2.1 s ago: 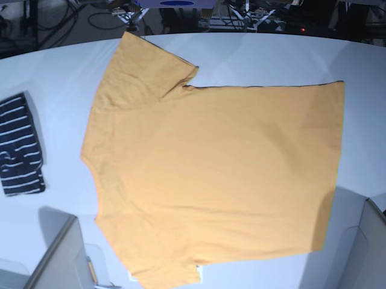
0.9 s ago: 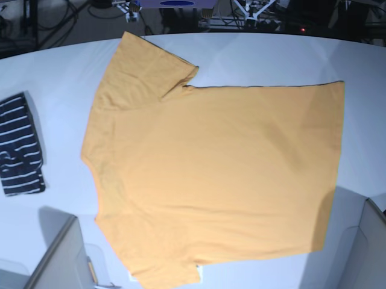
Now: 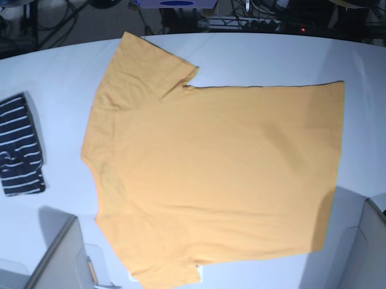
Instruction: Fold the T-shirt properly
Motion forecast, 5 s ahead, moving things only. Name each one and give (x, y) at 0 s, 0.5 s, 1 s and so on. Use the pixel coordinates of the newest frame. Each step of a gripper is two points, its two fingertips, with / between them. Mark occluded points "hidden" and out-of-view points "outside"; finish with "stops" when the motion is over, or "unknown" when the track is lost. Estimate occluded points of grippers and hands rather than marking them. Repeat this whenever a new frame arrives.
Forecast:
orange T-shirt: (205, 167) (205, 167) (205, 167) (205, 167) (205, 167) (205, 167) (205, 167) (205, 167) (205, 167) (205, 167) (208, 156)
robot's left gripper: outside (278, 9)/(278, 9) (308, 32)/(308, 32) (322, 32)/(302, 34) (351, 42)/(331, 47) (357, 46)/(342, 53) (368, 56)/(354, 65) (352, 68)/(342, 79) (335, 88)/(327, 98) (326, 97)/(326, 97) (330, 82)/(330, 82)
robot's right gripper: outside (89, 15)/(88, 15) (89, 60)/(89, 60) (110, 87)/(98, 80) (99, 76)/(89, 68) (125, 77)/(115, 70) (121, 70)/(121, 70) (121, 70)/(121, 70) (121, 70)/(121, 70) (121, 70)/(121, 70) (121, 66)/(121, 66)

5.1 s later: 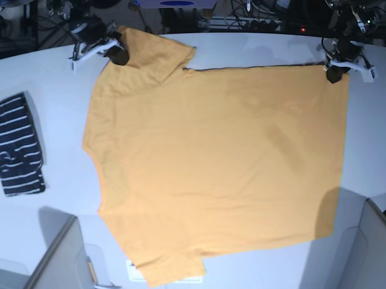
orange T-shirt: (209, 154) (211, 162) (214, 170) (217, 178) (218, 181) (218, 183) (218, 184) stops
robot's left gripper: (331, 80)/(331, 80) (340, 94)/(340, 94) (346, 111)/(345, 111) (345, 121)/(345, 122) (343, 127)/(343, 127) (336, 138)/(336, 138) (338, 148)/(338, 148) (338, 152)/(338, 152) (334, 158)/(334, 158) stops
robot's right gripper: (121, 65)/(121, 65) (117, 87)/(116, 87) (118, 127)/(118, 126) (112, 142)/(112, 142) (117, 166)/(117, 166) (125, 174)/(124, 174) (122, 180)/(121, 180) (124, 183)/(124, 183) (120, 184)/(120, 184) stops

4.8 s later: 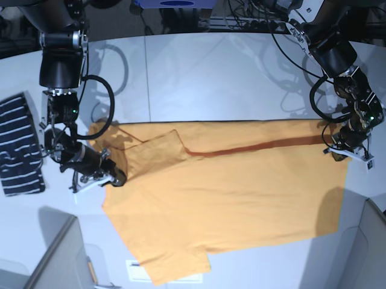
robot's left gripper: (335, 158)/(334, 158) (347, 156)/(330, 165) (376, 118)/(361, 131) (377, 112)/(363, 125) (362, 140)/(345, 152) (336, 150)/(336, 150) (332, 145)/(332, 145) (336, 143)/(336, 143) (338, 143)/(338, 143) (348, 142)/(348, 142) (375, 103)/(361, 121)
robot's right gripper: (120, 186)/(120, 186) (115, 188)/(106, 180) (85, 146)/(80, 133) (90, 143)/(84, 134) (107, 147)/(98, 141) (102, 144)/(92, 139) (99, 137)/(94, 135) (94, 140)/(94, 140) (85, 142)/(85, 142) (83, 146)/(83, 146) (96, 133)/(88, 114)

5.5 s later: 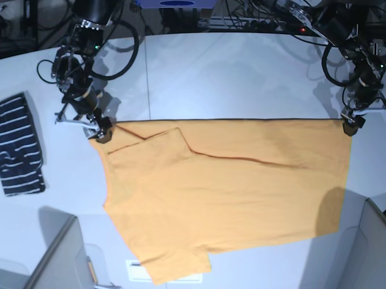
orange T-shirt: (219, 186) (219, 186) (219, 186) (215, 170) (212, 145) (211, 118) (213, 103) (217, 98) (217, 98) (216, 101) (215, 102)
robot's left gripper: (358, 115)/(347, 132) (353, 125)/(343, 143) (337, 132)/(336, 133) (334, 116)/(334, 116) (333, 82)/(333, 82) (333, 57)/(333, 57) (335, 45)/(335, 45) (345, 42)/(344, 42) (345, 40)/(344, 41) (355, 34)/(339, 42) outside/(384, 64)
robot's right gripper: (101, 138)/(94, 120) (108, 149)/(101, 131) (104, 133)/(103, 131) (93, 115)/(93, 115) (85, 86)/(84, 85) (85, 55)/(85, 54) (85, 42)/(85, 42) (87, 42)/(87, 41) (86, 43)/(86, 43) (88, 48)/(79, 38) (68, 110)/(58, 100)

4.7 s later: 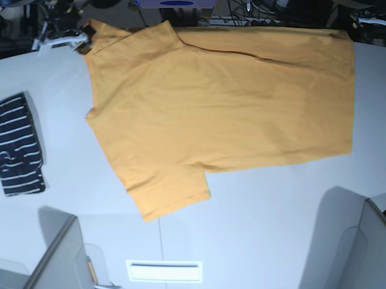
robot's left gripper: (378, 26)/(364, 37) (373, 80)/(373, 80) (367, 93)/(367, 93) (370, 95)/(370, 95) (370, 95)/(370, 95) (372, 99)/(372, 99) (372, 99)/(372, 99) (372, 99)/(372, 99) (377, 97)/(377, 97) outside/(370, 134) (359, 145)/(341, 156)
robot's right gripper: (80, 55)/(71, 45) (80, 143)/(70, 134) (102, 192)/(93, 183) (122, 186)/(110, 182) (131, 181)/(123, 179) (128, 179)/(125, 179) (129, 186)/(117, 182) (133, 187)/(120, 185) (128, 184)/(127, 184) stops

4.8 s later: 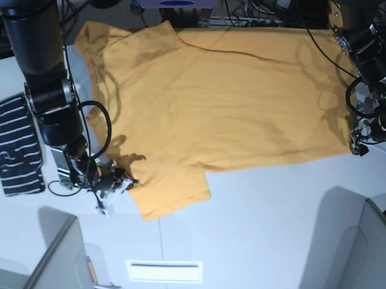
orange T-shirt: (215, 102) (215, 102) (215, 102) (215, 102) (215, 102) (214, 110) (213, 117) (213, 117) (212, 110) (212, 108) (213, 102)
folded navy striped garment: (18, 146) (18, 146) (18, 146) (18, 146) (18, 146) (18, 146) (18, 146) (18, 146) (18, 146) (18, 146) (12, 151)
robot's left gripper: (371, 141)/(353, 151) (356, 143)/(337, 152) (357, 149)/(338, 158) (350, 149)/(339, 155) (344, 149)/(343, 150) (347, 177)/(346, 177) (344, 183)/(344, 184) (348, 179)/(347, 179) (350, 168)/(349, 168) (345, 165)/(344, 165) (349, 159)/(348, 160)
robot's right gripper: (129, 183)/(128, 183) (129, 183)/(128, 183) (129, 183)/(129, 183) (129, 183)/(129, 183) (129, 183)/(129, 183) (125, 190)/(125, 190) (114, 206)/(113, 206) (117, 204)/(116, 204) (120, 189)/(120, 189) (106, 175)/(106, 175) (97, 168)/(97, 168)

